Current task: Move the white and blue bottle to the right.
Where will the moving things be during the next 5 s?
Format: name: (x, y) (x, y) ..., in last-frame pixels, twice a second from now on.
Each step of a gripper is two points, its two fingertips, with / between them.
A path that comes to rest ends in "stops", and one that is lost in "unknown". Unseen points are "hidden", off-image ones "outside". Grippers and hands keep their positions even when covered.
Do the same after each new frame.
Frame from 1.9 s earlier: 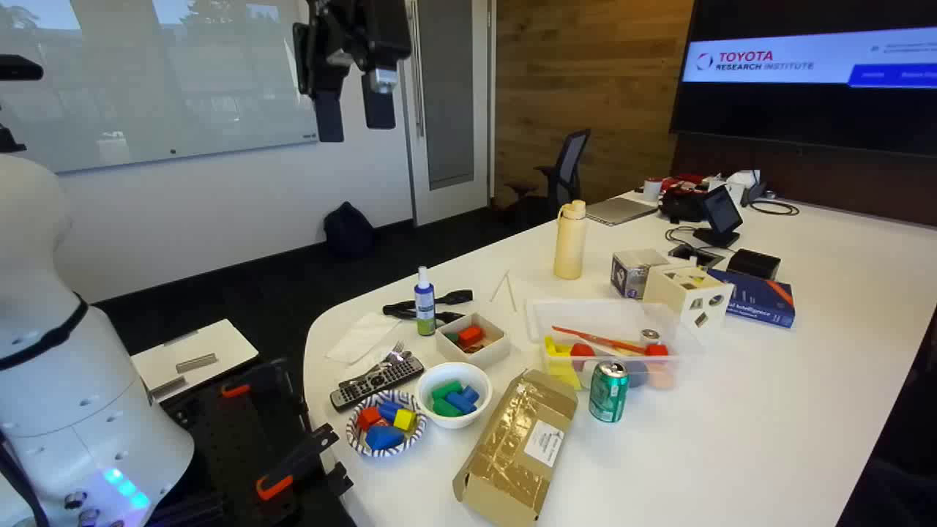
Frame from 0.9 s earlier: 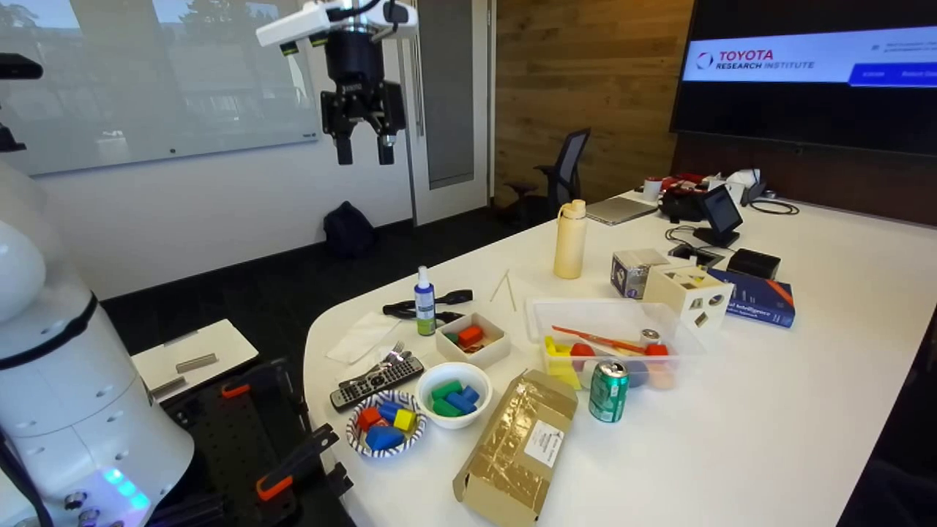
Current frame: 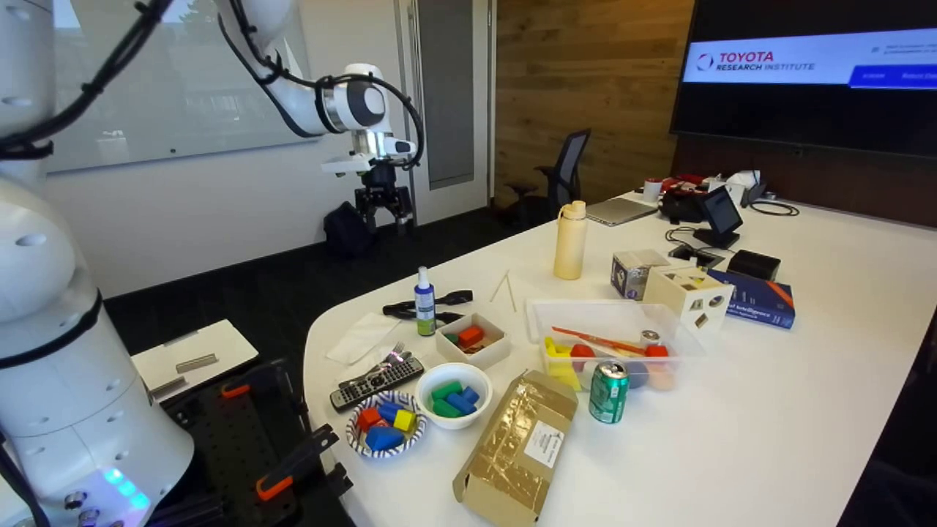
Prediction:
gripper: (401, 234)/(374, 233) (421, 252)/(396, 249) (424, 267)/(400, 262) (423, 276)/(401, 268) (429, 273)/(407, 265) (429, 269)/(408, 260) (436, 274)/(415, 265) (432, 283)/(412, 272) (430, 287)/(411, 276) (429, 288)/(415, 279) (425, 288)/(419, 284)

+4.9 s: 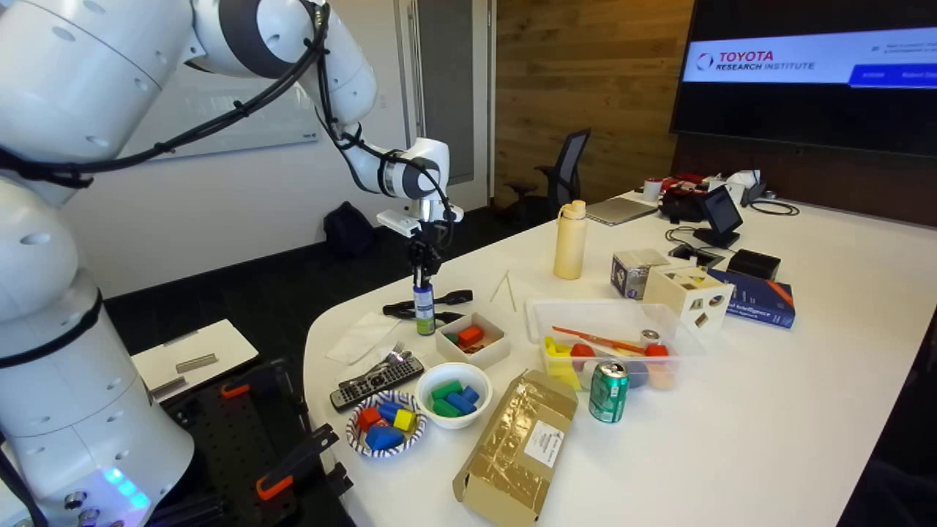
white and blue spray bottle: (425, 305) (436, 299) (456, 303) (481, 311) (506, 319) (501, 339) (496, 347) (501, 348) (508, 344) stops
gripper: (425, 288)/(419, 284) (433, 287)/(426, 283) (454, 276)/(448, 271) (485, 271)/(481, 266) (504, 291)/(502, 286) (497, 315)/(497, 309) (490, 323)/(490, 317) (503, 328)/(503, 322) (506, 321)/(507, 314) (509, 320)/(510, 313) (514, 324)/(515, 316)

